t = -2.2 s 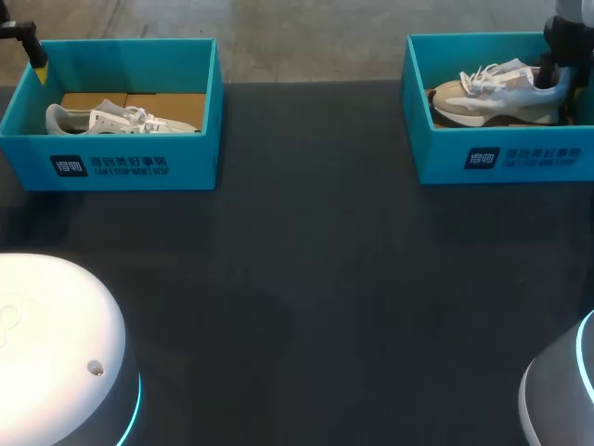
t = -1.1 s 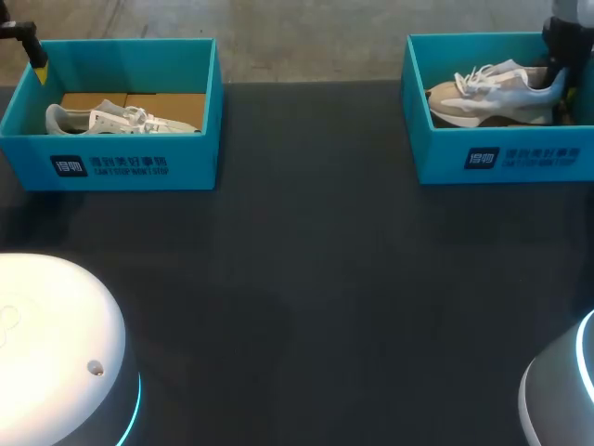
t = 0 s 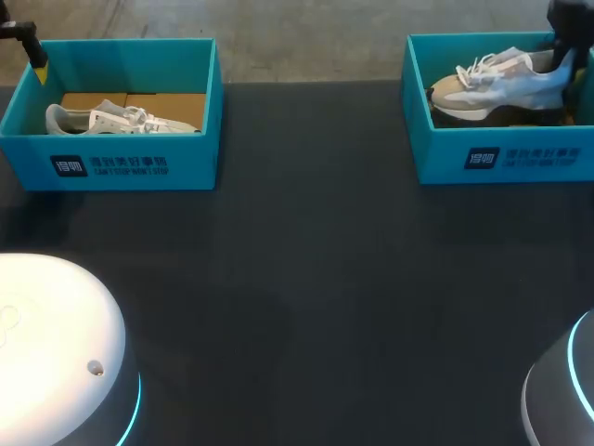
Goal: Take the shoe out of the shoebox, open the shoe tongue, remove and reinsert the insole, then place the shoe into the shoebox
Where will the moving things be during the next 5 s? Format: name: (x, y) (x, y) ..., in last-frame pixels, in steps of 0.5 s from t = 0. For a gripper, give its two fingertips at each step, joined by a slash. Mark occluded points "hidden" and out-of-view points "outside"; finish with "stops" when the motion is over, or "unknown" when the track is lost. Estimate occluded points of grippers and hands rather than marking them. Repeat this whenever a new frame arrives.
beige and white sneaker: (502, 84) (507, 66) (513, 39) (508, 29) (502, 19) (479, 39) (451, 82) (419, 126) (410, 144) (392, 159) (357, 190)
robot's right gripper: (563, 80)/(573, 78) (572, 59)/(582, 57) (585, 30)/outside outside (586, 12)/outside (560, 44)/(573, 43) (536, 91)/(550, 89) (502, 137)/(516, 137) (498, 151)/(512, 150) (484, 160)/(498, 159) (442, 192)/(455, 192)

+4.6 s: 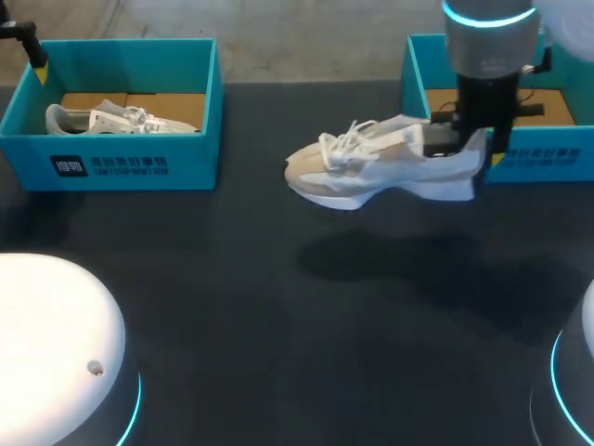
beige and white sneaker: (388, 162) (349, 197) (333, 224) (319, 250) (308, 271) (302, 282) (300, 285) (301, 286) stops
robot's right gripper: (473, 165)/(486, 165) (436, 199)/(449, 198) (422, 227)/(434, 226) (400, 252)/(412, 251) (391, 272)/(403, 271) (384, 285)/(396, 284) (381, 288)/(393, 288) (382, 286)/(394, 285) (383, 287)/(394, 286) (384, 287)/(395, 287) (378, 285)/(406, 283)

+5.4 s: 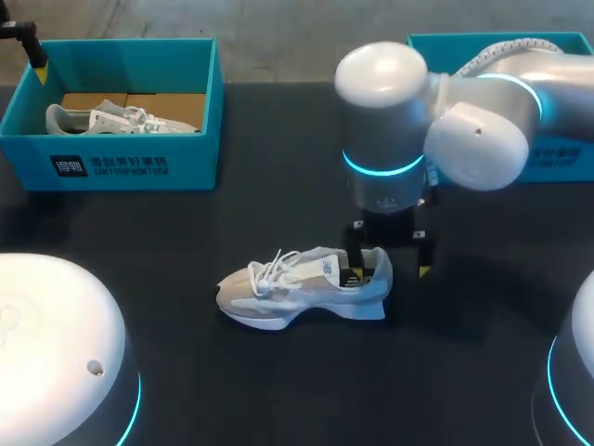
robot's right gripper: (365, 273)/(416, 272) (367, 251)/(421, 250) (390, 247)/(441, 235) (410, 241)/(453, 224) (417, 230)/(452, 212) (439, 227)/(457, 200) (442, 235)/(459, 204) (436, 239)/(450, 202) (437, 249)/(447, 207) (450, 261)/(452, 220) (467, 267)/(461, 225)

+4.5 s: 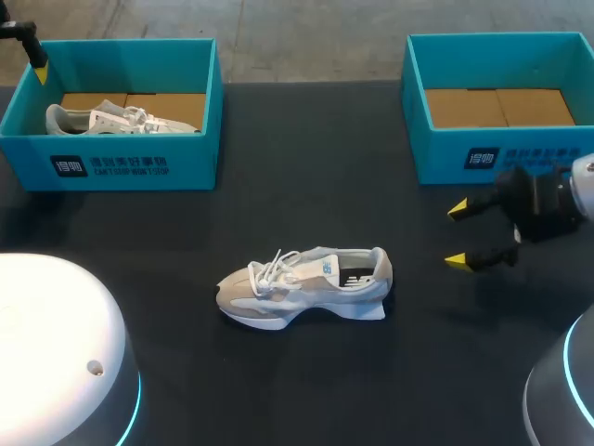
robot's right gripper: (450, 261)/(452, 220) (467, 267)/(461, 225) (480, 277)/(471, 235) (483, 281)/(474, 239) (483, 280)/(474, 239) (465, 280)/(458, 237) (437, 287)/(433, 243) (418, 296)/(417, 254) (415, 296)/(414, 254) (403, 300)/(402, 257) (386, 299)/(385, 257)

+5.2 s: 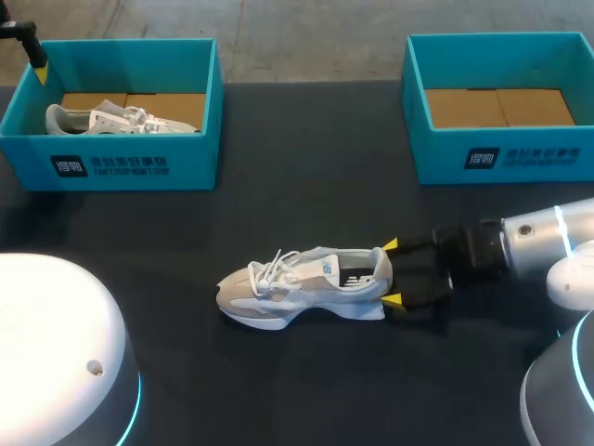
robot's left gripper: (40, 80)/outside (40, 80)/outside (40, 80)/outside (40, 80)/outside (40, 80)/outside (40, 80)/outside (40, 80)/outside (40, 80)/outside (40, 80)/outside (62, 76)/(11, 86) (103, 86)/(57, 111)
robot's right gripper: (382, 299)/(381, 257) (380, 301)/(377, 258) (375, 302)/(371, 259) (369, 305)/(366, 263) (363, 307)/(360, 265) (358, 308)/(354, 267) (356, 308)/(352, 267) stops

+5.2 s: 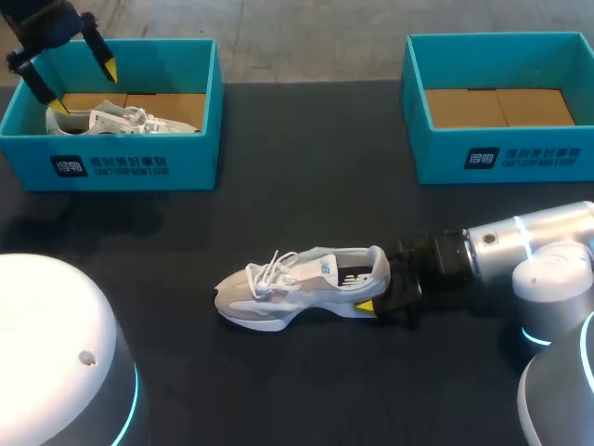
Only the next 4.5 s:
robot's left gripper: (110, 82)/(69, 113) (108, 82)/(69, 115) (119, 109)/(98, 146) (115, 123)/(112, 160) (134, 150)/(154, 181) (149, 178)/(193, 193) (151, 197)/(202, 202) (179, 228)/(237, 224) (217, 250)/(274, 247) (256, 253)/(312, 252)

